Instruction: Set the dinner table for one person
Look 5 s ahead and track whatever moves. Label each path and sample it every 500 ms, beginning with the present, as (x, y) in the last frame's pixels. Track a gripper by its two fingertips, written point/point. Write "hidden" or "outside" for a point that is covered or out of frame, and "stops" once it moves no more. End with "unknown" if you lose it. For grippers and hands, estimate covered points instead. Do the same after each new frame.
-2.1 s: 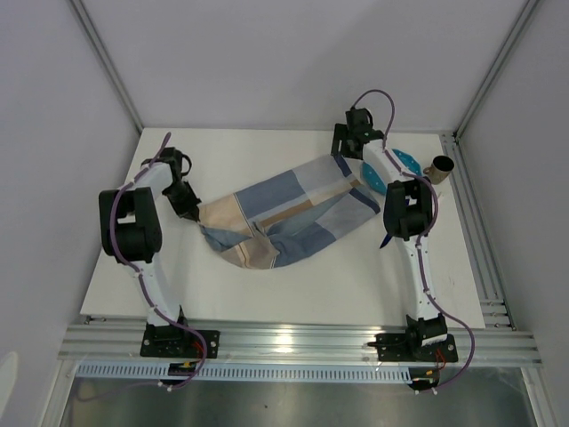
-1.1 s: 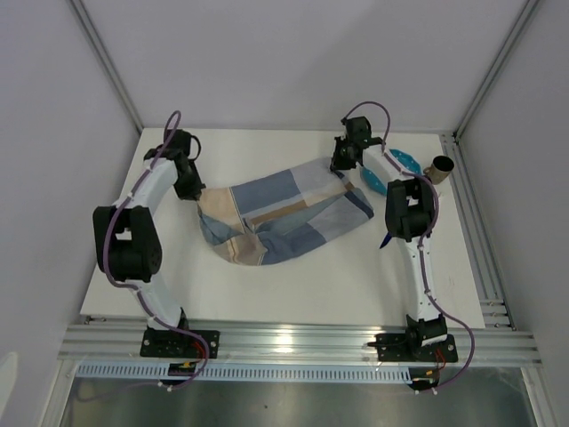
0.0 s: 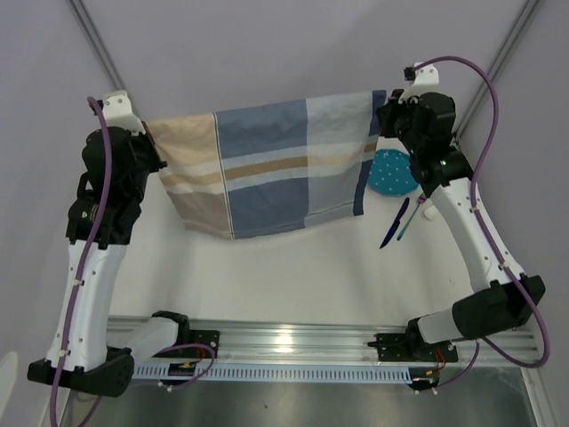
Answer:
plaid cloth placemat: (264, 164) (286, 193) (279, 220) (280, 222) (281, 216) (281, 218) (281, 218) (281, 218) (281, 220) (282, 226) (282, 228)
robot's left gripper: (150, 140)/(150, 140) (142, 186)/(142, 186) (174, 166)/(174, 166) (210, 169)/(210, 169) (201, 167)/(201, 167) (183, 175)/(213, 171) (200, 231)/(230, 225) (207, 262)/(236, 254) (209, 272)/(237, 264) (200, 273)/(230, 267) (182, 200)/(216, 191)
robot's right gripper: (380, 109)/(380, 109) (423, 140)/(423, 140) (383, 153)/(383, 153) (360, 170)/(360, 170) (351, 153)/(360, 153) (342, 155)/(368, 155) (333, 204)/(358, 205) (340, 242)/(352, 243) (343, 251)/(349, 251) (344, 273)/(351, 274) (350, 202)/(375, 204)

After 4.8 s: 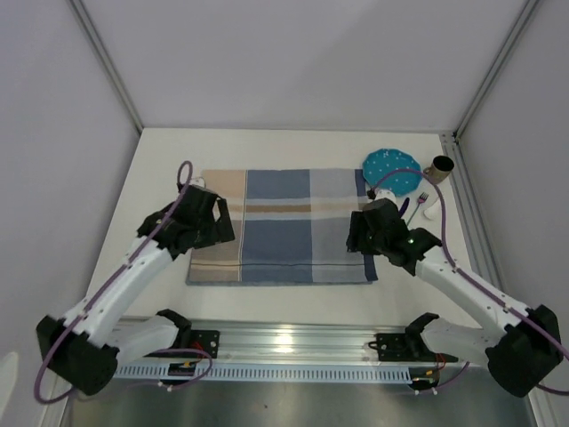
robot's left gripper: (196, 241)/(228, 233) (189, 204)/(222, 197) (202, 186)/(233, 183) (269, 150)/(291, 147) (315, 168)/(332, 163) (311, 183)/(331, 180) (306, 197)/(326, 195) stops
robot's right gripper: (348, 242)/(366, 244) (370, 178)/(386, 181) (375, 175)/(398, 179) (378, 164)/(403, 171) (388, 183)/(399, 187) (375, 187)/(387, 193) (377, 191)/(388, 198) (390, 186)/(402, 195) (401, 188)/(411, 196) (411, 190)/(420, 197) (412, 190)/(417, 194)

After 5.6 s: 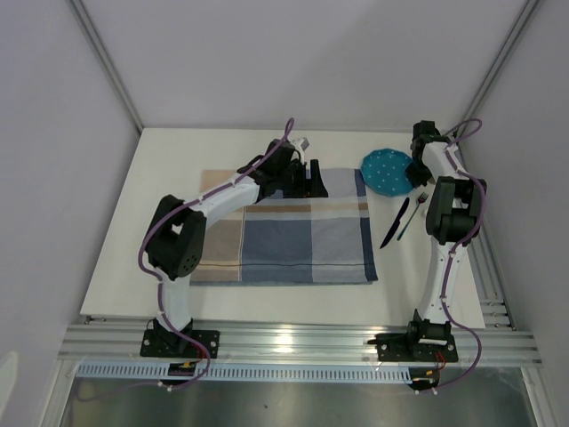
teal polka-dot plate: (389, 173) (385, 169) (381, 166) (375, 167) (368, 169) (372, 167) (381, 168) (385, 177) stops
robot's left gripper: (308, 196)/(327, 195) (308, 197)/(327, 196) (309, 196)/(328, 195) (332, 178)/(350, 175) (340, 189)/(357, 183) (342, 199)/(359, 193) (340, 201)/(357, 194) (348, 195)/(364, 186) (352, 194)/(367, 185) (357, 190)/(371, 181) (353, 198)/(369, 190)
robot's right gripper: (416, 187)/(416, 187) (411, 181)/(411, 181) (411, 173)/(411, 173) (410, 169)/(410, 169) (397, 179)/(397, 179) (397, 168)/(397, 168) (414, 156)/(414, 156) (403, 152)/(403, 152) (400, 169)/(400, 169) (399, 187)/(404, 190) (395, 193)/(401, 197)

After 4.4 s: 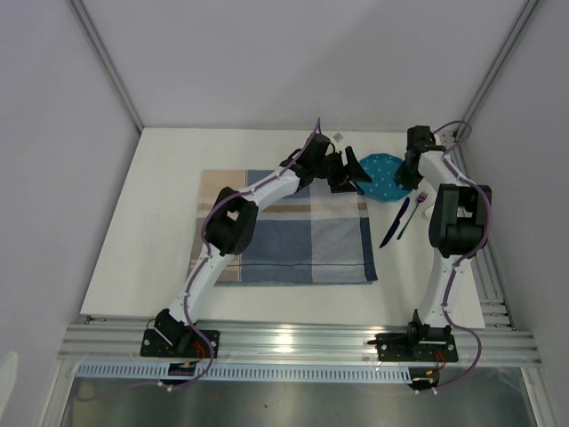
teal polka-dot plate: (385, 177) (385, 178) (384, 178) (384, 178) (385, 178) (385, 178) (371, 174) (369, 173) (367, 171) (365, 171) (356, 175)
robot's left gripper: (356, 191)/(371, 182) (354, 198)/(369, 189) (351, 201)/(367, 193) (346, 204)/(363, 200) (343, 206)/(360, 203) (347, 201)/(364, 200) (347, 201)/(364, 201) (345, 202)/(362, 202) (344, 201)/(361, 202) (353, 183)/(371, 182) (345, 203)/(363, 200)
robot's right gripper: (399, 186)/(403, 188) (395, 193)/(401, 197) (390, 195)/(398, 200) (385, 200)/(393, 206) (384, 200)/(392, 206) (383, 199)/(390, 206) (387, 195)/(387, 195) (385, 194)/(385, 194) (379, 192)/(379, 192) (376, 191)/(376, 191) (364, 196)/(364, 196)

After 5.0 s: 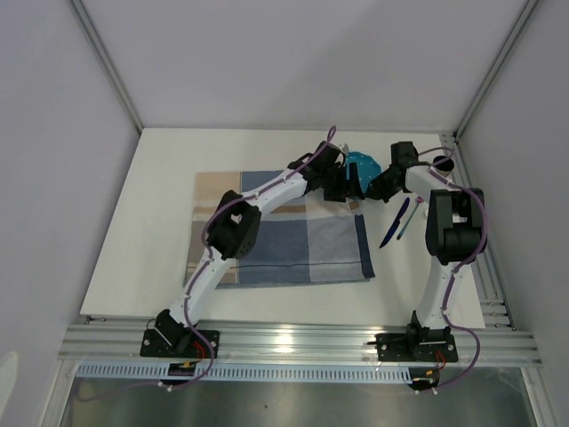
plaid cloth placemat: (277, 229) (275, 231) (272, 233) (270, 235) (269, 235) (269, 235) (269, 235) (265, 236) (261, 237) (259, 238) (256, 238)
teal polka-dot plate: (356, 175) (356, 178) (354, 181) (352, 185) (351, 186) (351, 186) (351, 186) (347, 187) (344, 187) (341, 187) (339, 188)
robot's left gripper: (346, 201)/(364, 199) (342, 206)/(359, 202) (337, 211)/(349, 208) (328, 209)/(343, 205) (330, 190)/(343, 183) (330, 180)/(341, 174) (327, 190)/(337, 185) (324, 192)/(334, 187) (315, 195)/(325, 191) (310, 186)/(321, 181) (303, 176)/(313, 172)
robot's right gripper: (366, 195)/(366, 195) (364, 198)/(364, 198) (362, 203)/(362, 203) (355, 211)/(355, 211) (354, 214)/(354, 214) (354, 214)/(354, 214) (354, 212)/(354, 212) (355, 209)/(355, 209) (364, 206)/(364, 206) (371, 200)/(373, 201) (370, 193)/(375, 196)

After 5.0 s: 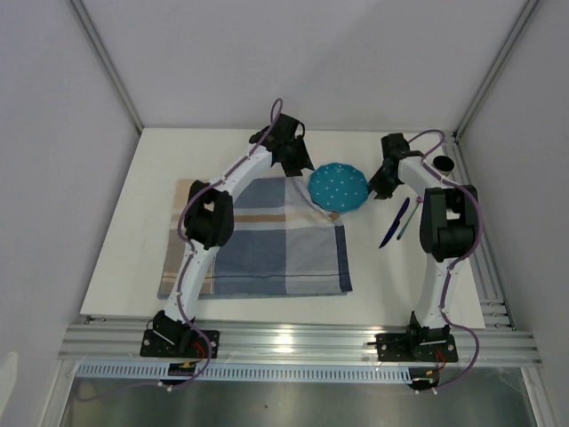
plaid cloth placemat: (256, 238) (256, 238) (256, 238) (256, 238) (256, 238) (255, 238) (254, 238) (254, 238) (251, 239) (244, 245) (233, 255)
teal polka-dot plate: (339, 188) (339, 188) (339, 188) (339, 188) (339, 188) (340, 188) (340, 188) (338, 186) (324, 185) (313, 190) (303, 203)
robot's left gripper: (303, 175)/(313, 170) (305, 186)/(316, 181) (309, 190)/(318, 186) (311, 192)/(312, 192) (311, 192)/(312, 192) (312, 191)/(312, 191) (313, 188)/(313, 188) (311, 182)/(311, 182) (316, 173)/(316, 173) (311, 182)/(311, 182) (308, 183)/(308, 183)
robot's right gripper: (371, 194)/(375, 197) (370, 190)/(374, 194) (366, 191)/(370, 195) (365, 192)/(369, 195) (365, 194)/(368, 196) (366, 196)/(369, 197) (367, 197)/(369, 198) (365, 196)/(366, 197) (352, 192)/(353, 192) (341, 196)/(342, 196) (333, 210)/(334, 211)

